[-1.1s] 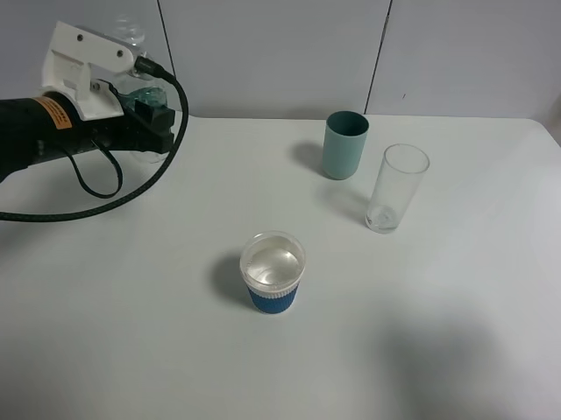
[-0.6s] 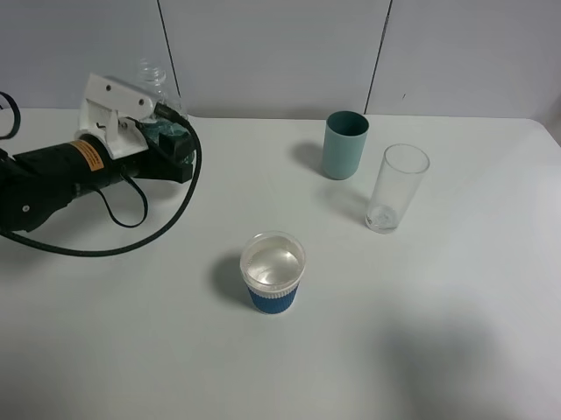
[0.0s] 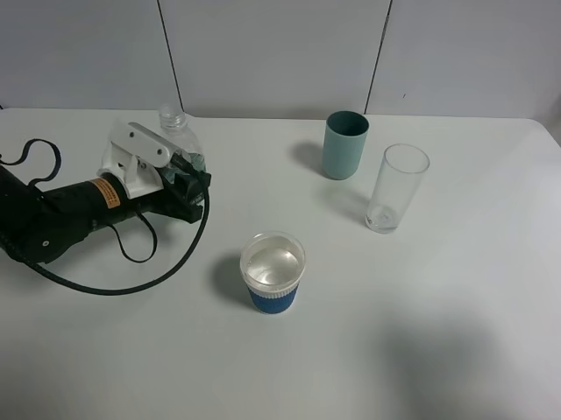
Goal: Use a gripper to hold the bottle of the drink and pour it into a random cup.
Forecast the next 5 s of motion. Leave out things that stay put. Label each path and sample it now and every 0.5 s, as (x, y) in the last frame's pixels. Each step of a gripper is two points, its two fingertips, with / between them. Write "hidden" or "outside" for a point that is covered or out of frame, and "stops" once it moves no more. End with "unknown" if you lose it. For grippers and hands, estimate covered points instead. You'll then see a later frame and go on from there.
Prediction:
clear plastic bottle with green label: (184, 165) (188, 169) (191, 174) (193, 178) (188, 178) stops
black robot gripper: (209, 178)/(190, 165) (212, 184)/(193, 169) (215, 189)/(196, 174) (218, 194)/(196, 176) (224, 196)/(188, 171) (186, 146)/(158, 123) (148, 96)/(127, 76) (110, 46)/(96, 28) outside outside outside

